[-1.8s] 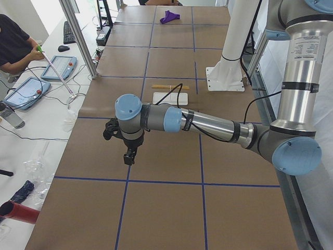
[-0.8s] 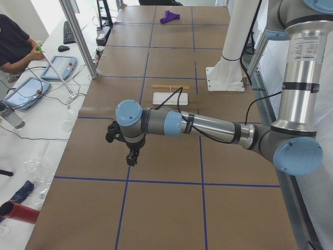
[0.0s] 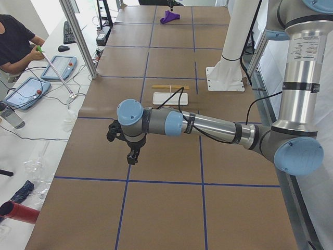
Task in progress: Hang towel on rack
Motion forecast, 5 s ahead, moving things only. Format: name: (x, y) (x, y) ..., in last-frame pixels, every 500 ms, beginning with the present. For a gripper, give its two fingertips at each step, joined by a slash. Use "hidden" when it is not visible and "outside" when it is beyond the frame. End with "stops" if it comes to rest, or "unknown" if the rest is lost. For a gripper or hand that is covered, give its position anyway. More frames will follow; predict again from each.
purple towel: (170, 17) (170, 17) (170, 17) (170, 17) (169, 17) (163, 17) (164, 29) (167, 46) (177, 47) (177, 42) (176, 37)
robot's left gripper: (136, 161)/(143, 144) (135, 160)/(142, 143) (133, 159)/(140, 141) (132, 158)/(139, 140) (133, 158)/(140, 141) (132, 157)/(139, 140) (130, 149)/(137, 132) (136, 123)/(140, 107) (147, 88)/(145, 74) (165, 62)/(158, 51) (168, 59)/(160, 49)
robot's right gripper: (170, 13)/(168, 9) (167, 15)/(166, 11) (168, 15)/(167, 12) (168, 15)/(167, 12) (166, 12)/(166, 12) (163, 4)/(163, 4) (163, 6)/(163, 6) (169, 21)/(169, 21) (172, 24)/(172, 24) (171, 19)/(171, 19) (172, 16)/(172, 16)

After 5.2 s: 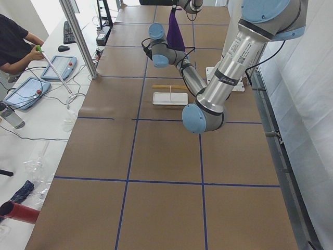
purple towel: (175, 35) (176, 34) (177, 33) (177, 32) (177, 32) (170, 49) (161, 77) (170, 82) (168, 84) (166, 87) (165, 89)
robot's left gripper: (168, 59)/(161, 49) (169, 59)/(161, 50) (170, 58)/(164, 51) (170, 56)/(167, 52) (170, 54)/(169, 53) (168, 52)/(168, 52) (165, 57)/(165, 57) (164, 68)/(164, 68) (160, 90)/(160, 90) (160, 98)/(160, 98) (159, 100)/(158, 94)
robot's right gripper: (173, 15)/(173, 15) (175, 12)/(175, 12) (176, 10)/(176, 10) (176, 9)/(176, 9) (176, 8)/(176, 8) (176, 11)/(176, 11) (174, 21)/(174, 21) (167, 26)/(167, 23) (165, 27)/(165, 25) stops

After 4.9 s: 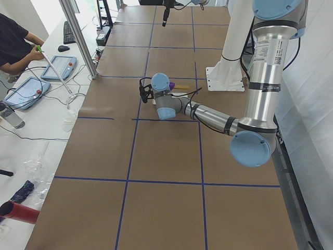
robot's left gripper: (159, 98)/(158, 96) (160, 103)/(156, 89) (148, 110)/(146, 95) (125, 141)/(132, 127) (111, 168)/(123, 154) (129, 169)/(138, 152) (140, 167)/(146, 149) (139, 165)/(146, 147) (141, 167)/(149, 150) (137, 165)/(145, 148) (140, 168)/(147, 151)
robot's right gripper: (163, 28)/(164, 25) (162, 27)/(163, 24) (155, 21)/(157, 18) (154, 13)/(154, 8) (160, 2)/outside (168, 1)/outside (171, 5)/(171, 0) (170, 5)/(169, 1) stops

